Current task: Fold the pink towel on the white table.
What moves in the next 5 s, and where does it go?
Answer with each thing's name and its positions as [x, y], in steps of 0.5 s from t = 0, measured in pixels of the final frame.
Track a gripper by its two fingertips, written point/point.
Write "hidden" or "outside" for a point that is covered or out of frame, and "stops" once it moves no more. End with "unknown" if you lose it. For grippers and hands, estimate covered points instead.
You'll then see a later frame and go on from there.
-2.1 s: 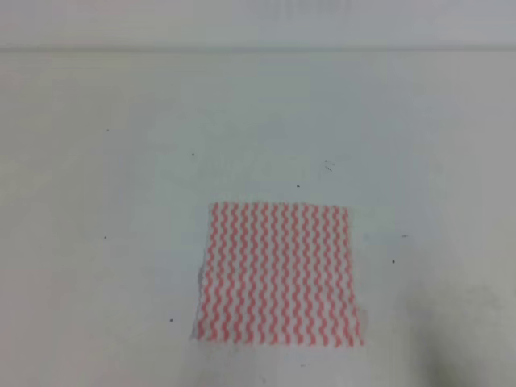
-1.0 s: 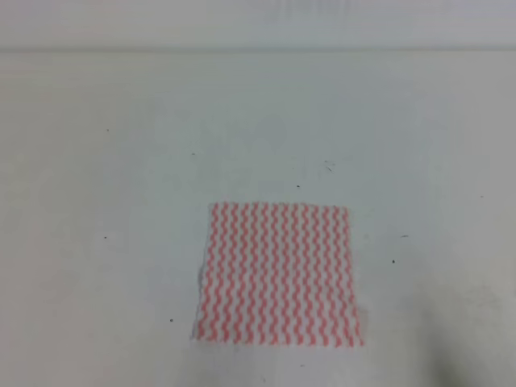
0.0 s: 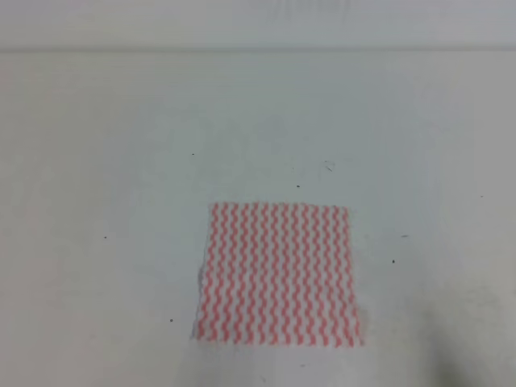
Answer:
robot's left gripper: outside outside outside outside [11, 258]/[11, 258] [114, 250]/[115, 250] [145, 242]/[145, 243] [147, 245]/[148, 245] [152, 252]/[153, 252] [156, 257]/[156, 257] [157, 258]/[157, 258]
robot's right gripper: outside outside outside outside outside [509, 280]/[509, 280] [389, 295]/[389, 295] [349, 326]/[351, 326] [337, 330]/[372, 334] [335, 323]/[382, 331] [337, 335]/[380, 342]

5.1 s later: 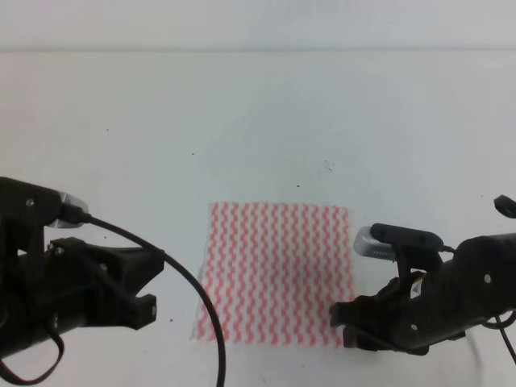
pink zigzag towel: [279, 274] [279, 274] [279, 274] [279, 274] [279, 274] [279, 274] [278, 274] [277, 273] [274, 265] [276, 259] [277, 254]
robot's left gripper: [157, 258]/[157, 258] [156, 257]/[157, 257] [156, 257]/[157, 257] [156, 257]/[157, 257] [157, 258]/[157, 258] [157, 259]/[158, 259] [157, 260]/[158, 260] [163, 267]/[163, 267] [191, 281]/[196, 292] [199, 254]/[225, 324] [208, 269]/[223, 339]
robot's right gripper: [337, 337]/[380, 344] [336, 338]/[378, 345] [334, 340]/[376, 347] [333, 342]/[370, 349] [333, 342]/[364, 348] [337, 348]/[361, 353] [347, 350]/[352, 351] [340, 319]/[340, 319] [329, 286]/[330, 286] [327, 273]/[328, 273] [331, 272]/[331, 272]

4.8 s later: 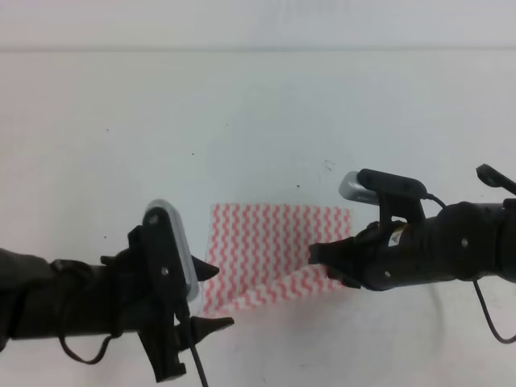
robot's left gripper: [208, 260]/[226, 331] [206, 277]/[218, 344] [201, 281]/[213, 345] [202, 282]/[216, 344] [198, 278]/[213, 333] [199, 281]/[211, 320] [203, 285]/[210, 307] [209, 285]/[216, 306] [210, 286]/[215, 304] [212, 290]/[213, 293] [215, 275]/[215, 276]

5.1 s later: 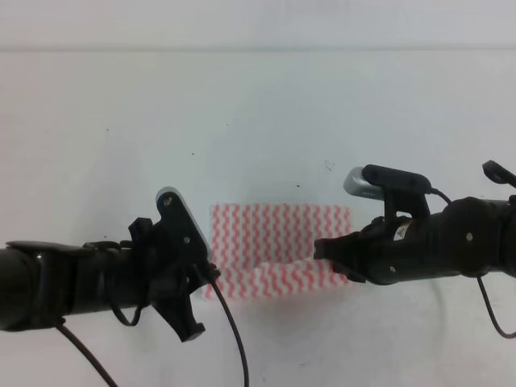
pink zigzag towel: [278, 250] [280, 245] [282, 240] [284, 239] [285, 237] [286, 233] [286, 231] stops
robot's left gripper: [216, 272]/[217, 272] [220, 243]/[220, 244] [222, 227]/[222, 227] [224, 227]/[224, 227] [226, 221]/[226, 221] [229, 218]/[229, 219] [225, 214]/[225, 215] [225, 212]/[225, 212] [224, 217]/[224, 217] [224, 216]/[224, 216] [225, 207]/[226, 207]
robot's right gripper: [337, 265]/[337, 265] [335, 254]/[335, 254] [337, 236]/[338, 236] [338, 230]/[338, 230] [334, 221]/[334, 221] [344, 214]/[344, 215] [338, 208]/[339, 208] stops

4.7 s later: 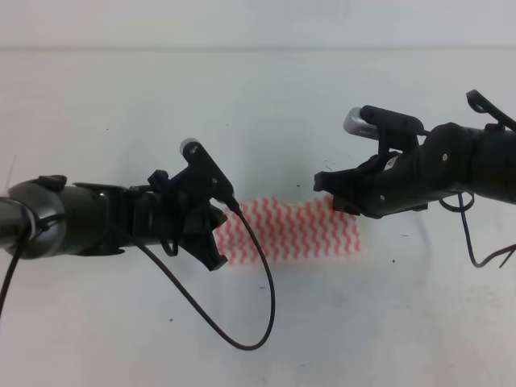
robot's left gripper: [225, 212]/[225, 213] [225, 207]/[225, 207] [225, 206]/[225, 207] [224, 206]/[225, 206] [224, 205]/[224, 206] [217, 196]/[228, 214] [202, 153]/[230, 189] [240, 156]/[255, 173] [286, 213]/[286, 214] [294, 227]/[294, 227] [303, 230]/[303, 230]

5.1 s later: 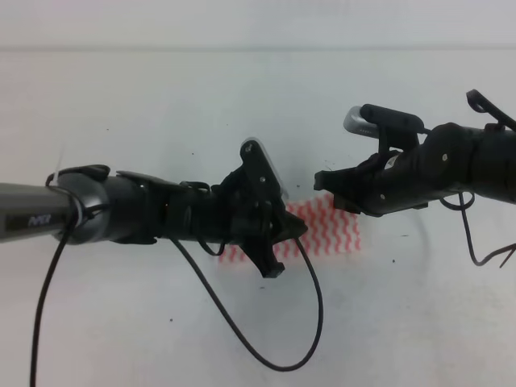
robot's left gripper: [304, 229]/[304, 229] [309, 217]/[310, 217] [317, 219]/[317, 219] [324, 223]/[324, 223] [322, 224]/[322, 224] [322, 223]/[322, 223] [322, 217]/[322, 217] [319, 206]/[319, 206] [316, 205]/[316, 205] [314, 204]/[314, 204] [289, 163]/[289, 163]
robot's right gripper: [337, 204]/[337, 204] [337, 204]/[337, 204] [337, 203]/[338, 203] [337, 204]/[338, 204] [337, 204]/[338, 204] [338, 203]/[338, 203] [337, 204]/[338, 204] [337, 203]/[338, 203] [335, 203]/[340, 204] [325, 196]/[353, 202] [334, 188]/[353, 191]

